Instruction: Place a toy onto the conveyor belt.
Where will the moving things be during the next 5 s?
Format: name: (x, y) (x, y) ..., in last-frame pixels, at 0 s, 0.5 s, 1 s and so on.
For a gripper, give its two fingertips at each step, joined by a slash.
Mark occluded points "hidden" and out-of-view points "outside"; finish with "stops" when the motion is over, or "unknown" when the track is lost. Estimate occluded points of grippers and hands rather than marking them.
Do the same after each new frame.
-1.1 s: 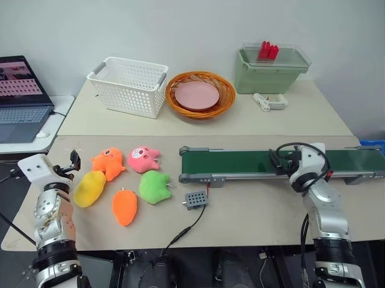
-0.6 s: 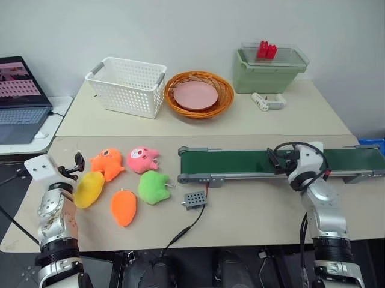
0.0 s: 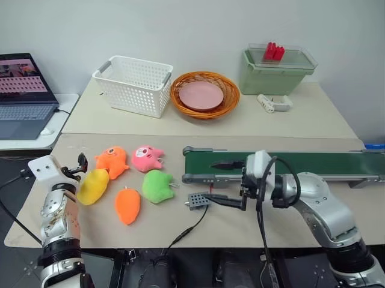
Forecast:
yellow plush bee: (93, 187) (93, 186) (94, 184) (92, 180) (90, 178) (88, 180) (85, 180) (66, 159) (87, 124) (195, 112) (206, 154)
left gripper: (82, 153)/(86, 163) (74, 177)/(77, 190) (70, 203)/(72, 218) (92, 180)/(95, 196) (84, 176)/(93, 192) (76, 177)/(88, 192) (72, 181)/(82, 191) (54, 166)/(60, 165) (78, 130)/(82, 132) (189, 115)/(190, 122) (204, 156)/(199, 162)
right gripper: (210, 166)/(202, 196) (203, 174)/(199, 205) (202, 175)/(198, 205) (204, 173)/(200, 202) (209, 169)/(202, 196) (212, 165)/(204, 192) (212, 163)/(204, 190) (213, 162)/(205, 188) (213, 161)/(205, 187) (215, 160)/(206, 185) (222, 158)/(211, 182)

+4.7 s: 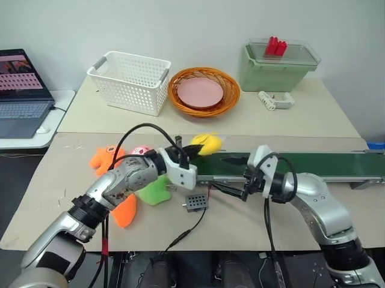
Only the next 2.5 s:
yellow plush bee: (206, 145) (206, 160) (208, 155) (210, 149) (221, 148) (247, 147)
left gripper: (203, 145)/(199, 155) (204, 164)/(199, 167) (206, 156)/(199, 166) (208, 148)/(200, 164) (192, 144)/(187, 163) (137, 116)/(135, 130)

